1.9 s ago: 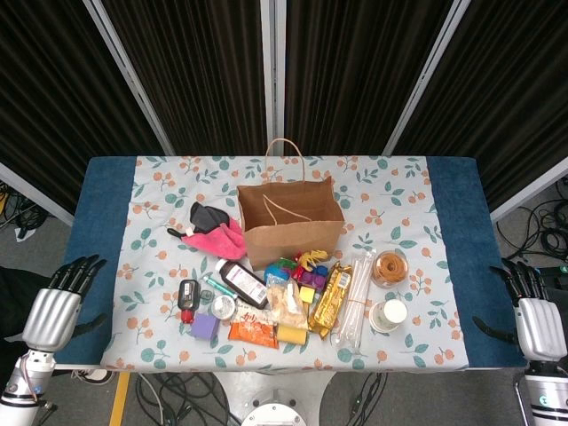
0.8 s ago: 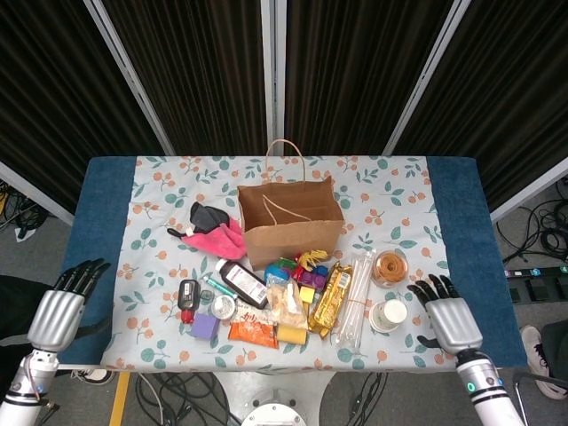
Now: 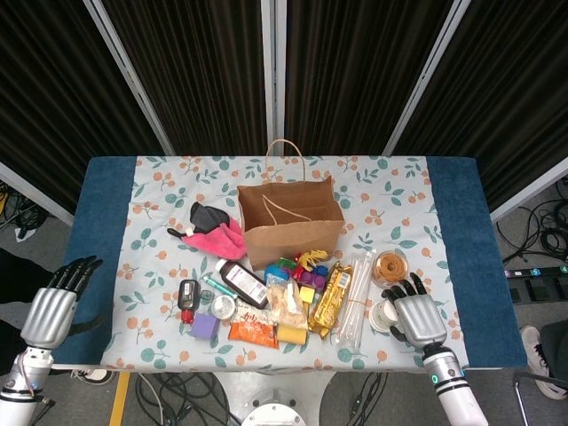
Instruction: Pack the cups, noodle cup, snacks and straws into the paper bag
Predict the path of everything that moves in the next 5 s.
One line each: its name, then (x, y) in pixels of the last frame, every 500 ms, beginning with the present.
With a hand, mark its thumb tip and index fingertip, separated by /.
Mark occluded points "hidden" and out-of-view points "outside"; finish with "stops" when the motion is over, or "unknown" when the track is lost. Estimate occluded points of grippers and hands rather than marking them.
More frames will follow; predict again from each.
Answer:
stack of white paper cups: (386, 315) (390, 307) (394, 235) (344, 214) (313, 211) (314, 225) stops
clear cup of orange noodles: (389, 269) (389, 269) (389, 269) (389, 269) (389, 269) (389, 269) (389, 269) (389, 269) (389, 269) (394, 250) (370, 195)
left robot hand: (106, 316)/(102, 261) (105, 317)/(102, 261) (108, 314)/(106, 259) (108, 311)/(105, 257) (107, 310)/(105, 256) (111, 312)/(109, 258) (115, 318)/(115, 264) (112, 316)/(111, 261) stops
right robot hand: (390, 327)/(382, 294) (394, 319)/(389, 289) (397, 255)/(397, 219) (348, 232)/(345, 198) (323, 221)/(319, 171) (364, 241)/(364, 176) (400, 284)/(394, 226) (396, 291)/(390, 238) (390, 290)/(385, 247) (393, 269)/(393, 229) (367, 220)/(373, 168)

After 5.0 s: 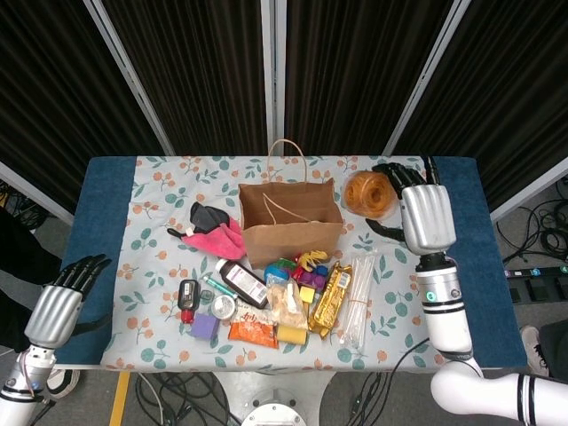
clear cup of orange noodles: (370, 195) (316, 193) (311, 211) hidden hidden hidden hidden hidden hidden hidden hidden
left robot hand: (111, 315)/(111, 260) (106, 311)/(103, 257) (106, 311)/(103, 257) (112, 314)/(112, 259) (119, 318)/(121, 264) (109, 317)/(108, 262) (102, 314)/(99, 259) (101, 312)/(96, 258) (97, 310)/(91, 255) (93, 309)/(86, 254) (91, 308)/(84, 253)
right robot hand: (367, 220)/(373, 168) (318, 218)/(316, 166) (313, 223)/(312, 160) (344, 218)/(363, 154) (402, 273)/(407, 208) (356, 321)/(338, 268) (323, 329)/(302, 298) (300, 326)/(282, 306) (286, 319)/(268, 301) (280, 317)/(264, 300) (274, 313)/(257, 296)

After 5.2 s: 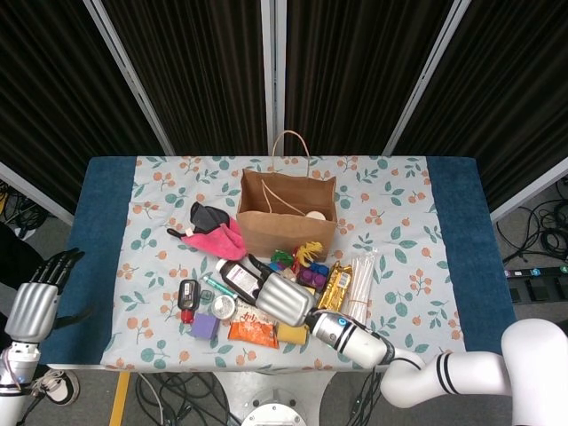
clear bag of pale snacks: (278, 294) (253, 257) (309, 192) (327, 175) (325, 172) (319, 176) hidden hidden (296, 218) stops
left robot hand: (91, 309)/(84, 253) (98, 310)/(92, 255) (101, 310)/(97, 255) (102, 309)/(99, 254) (99, 309)/(94, 252) (96, 307)/(90, 250) (96, 304)/(88, 248) (99, 305)/(93, 249) (105, 307)/(101, 252) (110, 311)/(109, 257) (108, 310)/(105, 256)
right robot hand: (272, 311)/(254, 294) (257, 280)/(236, 251) (320, 211)/(309, 174) (332, 196)/(322, 161) (321, 193)/(305, 170) (310, 196)/(289, 180) (293, 207)/(275, 174) (323, 217)/(306, 168) (379, 239)/(358, 190) (395, 304)/(372, 272) (378, 324)/(354, 297)

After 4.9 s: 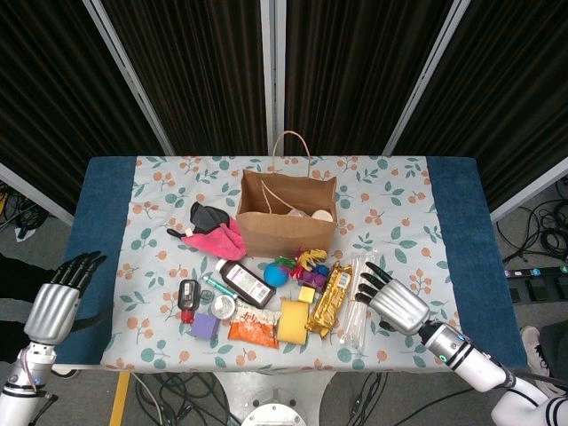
left robot hand: (108, 311)/(106, 256) (105, 309)/(101, 256) (102, 307)/(98, 254) (102, 307)/(98, 254) (100, 306)/(94, 252) (100, 304)/(95, 250) (100, 304)/(94, 249) (100, 304)/(96, 249) (101, 304)/(97, 249) stops
right robot hand: (380, 323)/(356, 296) (372, 326)/(348, 300) (376, 327)/(351, 301) (394, 329)/(370, 300) (374, 320)/(349, 295) (371, 319)/(347, 293) (370, 320)/(345, 292) (379, 317)/(354, 289) (384, 300)/(361, 274) (380, 278)/(361, 254) (369, 282)/(349, 257)

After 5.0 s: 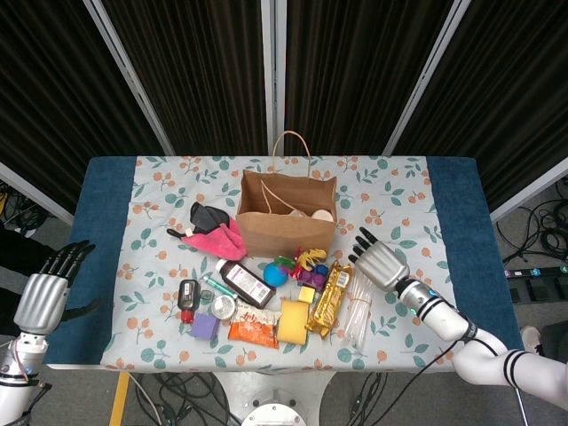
bundle of wrapped straws: (360, 300) (358, 299) (361, 296) (375, 272) (417, 180) (408, 149) (353, 160) (327, 173) (321, 181) stops
left robot hand: (99, 300)/(95, 245) (99, 300)/(94, 246) (99, 301)/(94, 246) (106, 302)/(101, 247) (108, 298)/(104, 242) (105, 295)/(98, 238) (95, 290)/(85, 234) (90, 291)/(78, 234) (94, 291)/(83, 234) (103, 296)/(96, 240) (103, 298)/(97, 242)
right robot hand: (369, 282)/(349, 257) (369, 289)/(350, 271) (372, 285)/(356, 264) (392, 264)/(375, 242) (444, 182)/(430, 154) (414, 151)/(406, 114) (358, 167)/(344, 142) (332, 181)/(314, 160) (309, 201)/(289, 137) (326, 238)/(299, 166) (359, 296)/(343, 264)

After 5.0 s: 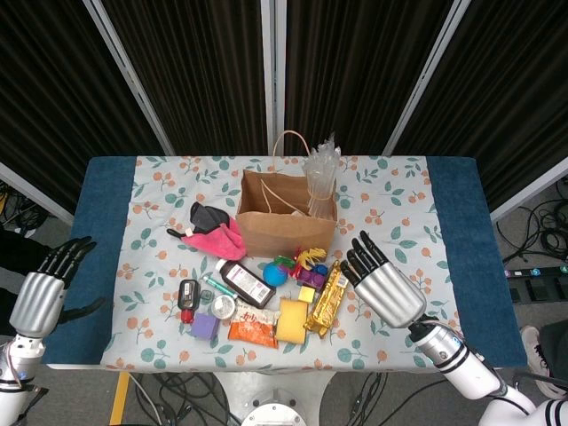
bundle of wrapped straws: (321, 181) (321, 181) (321, 181) (321, 181) (321, 181) (321, 181) (321, 181) (321, 181) (319, 182) (319, 194) (321, 195)
gold foil snack pack: (329, 299) (329, 299) (329, 299) (329, 299) (328, 298) (318, 282) (292, 242) (249, 187) (275, 170) (281, 200) (288, 193)
left robot hand: (103, 298)/(97, 242) (95, 296)/(84, 241) (89, 294)/(76, 239) (84, 293)/(71, 237) (85, 294)/(71, 238) (88, 295)/(75, 239) (91, 294)/(79, 239) (91, 292)/(79, 236) (91, 290)/(81, 234) (94, 294)/(84, 238) (93, 295)/(83, 239)
right robot hand: (359, 296)/(343, 264) (341, 311)/(322, 288) (324, 325)/(304, 304) (324, 325)/(304, 306) (326, 318)/(304, 307) (320, 306)/(297, 292) (300, 274)/(281, 248) (261, 228)/(254, 182) (275, 195)/(287, 154) (280, 217)/(293, 185) (283, 209)/(299, 178)

